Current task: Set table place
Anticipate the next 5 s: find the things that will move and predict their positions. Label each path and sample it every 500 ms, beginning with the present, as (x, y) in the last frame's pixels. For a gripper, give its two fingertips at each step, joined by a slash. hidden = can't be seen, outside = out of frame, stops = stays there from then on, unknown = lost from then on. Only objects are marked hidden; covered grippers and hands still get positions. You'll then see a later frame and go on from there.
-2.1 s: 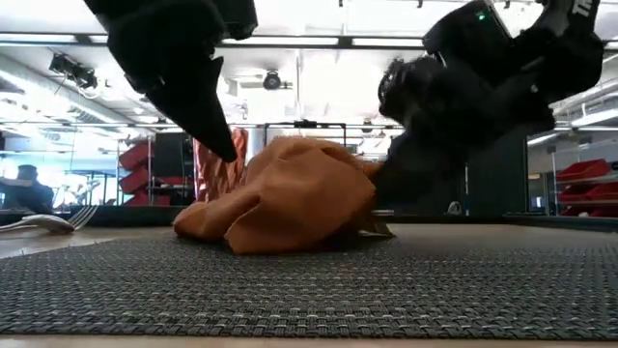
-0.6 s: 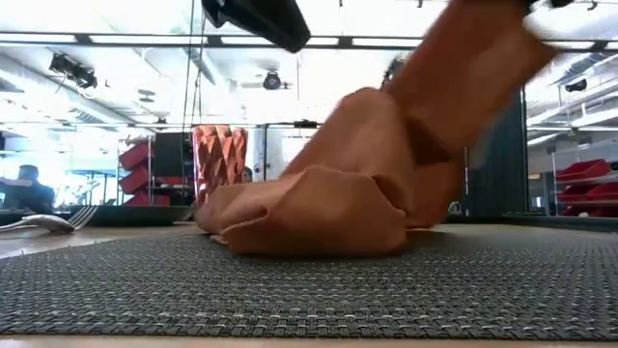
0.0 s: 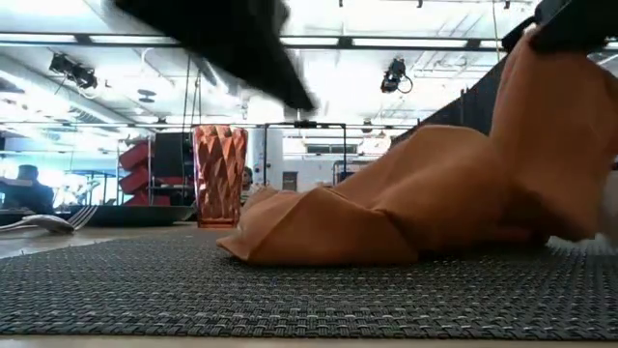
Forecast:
orange cloth napkin: (454, 184) (459, 185) (445, 176) (367, 147) (348, 186) (348, 195) (343, 199) (344, 204) stops
dark woven placemat: (338, 275) (341, 269) (343, 265) stops
left gripper: (305, 112)/(315, 108) (312, 164)/(322, 158) (310, 168)/(320, 162) (282, 40)/(289, 37) (283, 122)/(290, 120) (275, 127)/(282, 124) (268, 180)/(278, 174) (286, 233)/(294, 231) (291, 207)/(299, 205) (281, 197)/(288, 195) (261, 215)/(268, 214)
right gripper: (526, 37)/(534, 46) (524, 56)/(531, 66) (511, 63)/(518, 73) (470, 60)/(477, 67) (480, 162)/(485, 167) (472, 145)/(479, 150) (462, 143)/(470, 149) (454, 173)/(461, 179) (459, 174)/(468, 179) (464, 170)/(476, 173) (466, 168)/(480, 169)

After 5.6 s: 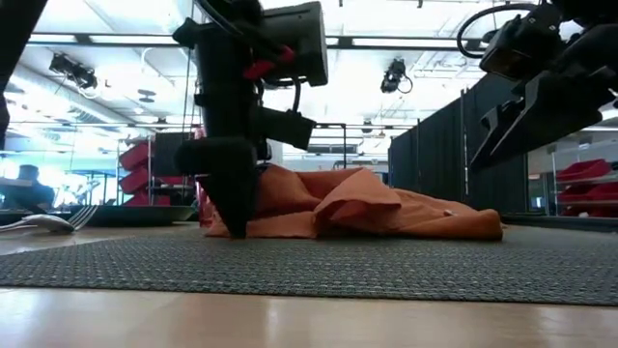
orange cloth napkin: (343, 206) (328, 197) (319, 191) (316, 191) (314, 191) (314, 191) (314, 191) (318, 181) (346, 136) (365, 106) (372, 102)
left gripper: (237, 238)/(244, 236) (237, 180)/(245, 178) (240, 145)/(249, 144) (244, 144)/(253, 143) (246, 144)/(255, 143) (250, 143)/(259, 142) (254, 142)/(263, 141) (240, 106)/(249, 104) (247, 34)/(255, 33) outside outside
right gripper: (468, 166)/(486, 164) (463, 166)/(480, 171) (454, 187)/(480, 197) (448, 190)/(467, 204) (447, 178)/(452, 194) (445, 192)/(451, 202) (443, 206)/(450, 211) (431, 128)/(438, 135) (433, 22)/(442, 23) outside outside

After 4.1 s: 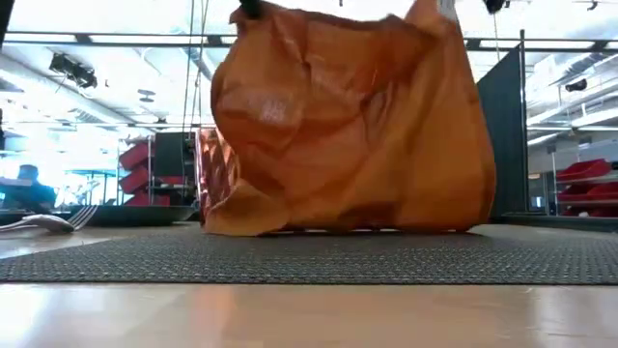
orange cloth napkin: (352, 126) (369, 102) (372, 104) (372, 114) (392, 126) (366, 150) (340, 230) (338, 276) (335, 276) (336, 276) (341, 276)
left gripper: (249, 18)/(258, 17) outside outside outside (130, 8)/(141, 4) (68, 36)/(84, 31) (76, 92)/(94, 87) (168, 176)/(185, 170) (166, 230)/(181, 225) (171, 230)/(190, 225) (178, 233)/(192, 229)
right gripper: (435, 0)/(444, 0) outside outside (502, 0)/(513, 1) (572, 46)/(584, 47) outside outside (575, 198)/(591, 201) (601, 218)/(607, 223) (616, 225)/(616, 233) outside

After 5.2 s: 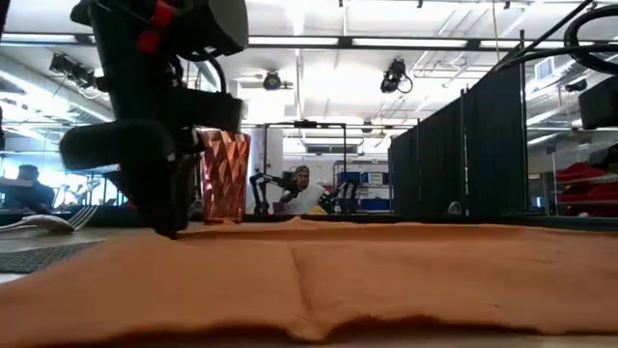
orange cloth napkin: (343, 276) (346, 276) (346, 276) (346, 276) (345, 278) (344, 280) (343, 282) (344, 255) (346, 158) (341, 202) (355, 209)
left gripper: (168, 239)/(178, 236) (193, 184)/(210, 177) (305, 127)/(319, 122) (133, 223)/(156, 215) (24, 285)/(47, 275) (11, 296)/(21, 284) (0, 304)/(0, 292) outside (128, 63)/(142, 61) (209, 123)/(219, 121) (215, 158)/(225, 156)

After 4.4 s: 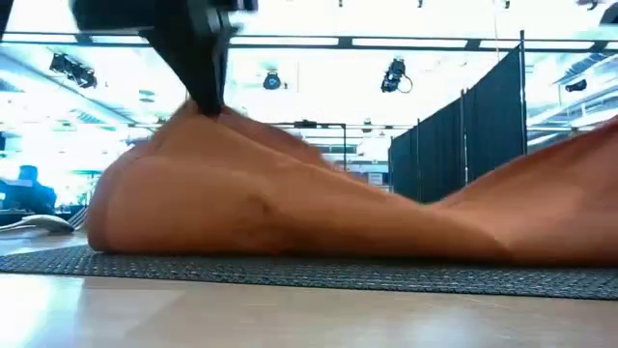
orange cloth napkin: (338, 201) (352, 208) (366, 214) (377, 220) (377, 223) (380, 229) (381, 230) (380, 230) (391, 231) stops
dark woven placemat: (340, 255) (340, 255) (340, 255) (340, 255) (340, 255) (340, 255) (341, 255) (342, 255) (350, 256) (351, 256) (354, 257)
left gripper: (208, 116)/(217, 114) (213, 151)/(224, 149) (219, 186)/(230, 184) (225, 215)/(236, 213) (228, 220)/(239, 218) (233, 167)/(240, 165) (224, 185)/(234, 182) (213, 224)/(226, 221) (254, 180)/(263, 176) (255, 216)/(266, 213) (266, 200)/(275, 197)
right gripper: outside outside outside (525, 192)/(533, 194) (516, 194)/(523, 196) (514, 170)/(522, 171) (518, 188)/(528, 190) (523, 218)/(535, 222) (502, 186)/(511, 193) (490, 213)/(501, 218) (495, 193)/(506, 199)

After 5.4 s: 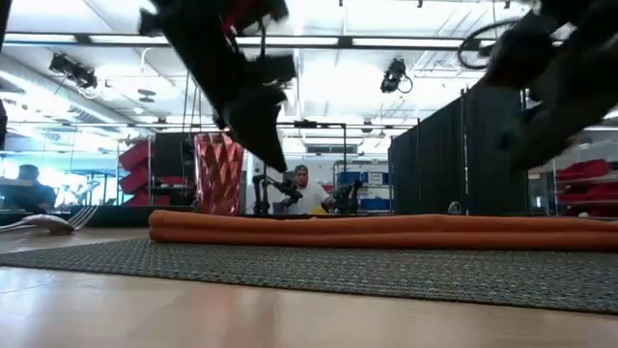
orange cloth napkin: (398, 232) (398, 233) (409, 234) (418, 235) (420, 235) (423, 235) (418, 236) (412, 224) (393, 228) (373, 241) (367, 245)
dark woven placemat: (357, 258) (357, 258) (363, 258) (369, 257) (374, 256) (378, 255) (368, 259) (362, 263) (359, 266) (357, 269) (354, 270)
left gripper: (279, 172)/(286, 169) (221, 216)/(238, 213) (197, 202)/(218, 199) (195, 194)/(216, 190) (194, 216)/(212, 212) (193, 238)/(208, 234) (176, 247)/(193, 243) (156, 229)/(169, 224) (110, 220)/(122, 214) (76, 222)/(107, 207) (72, 242)/(116, 226)
right gripper: (502, 164)/(513, 171) (579, 209)/(588, 217) outside outside outside outside outside outside outside outside outside

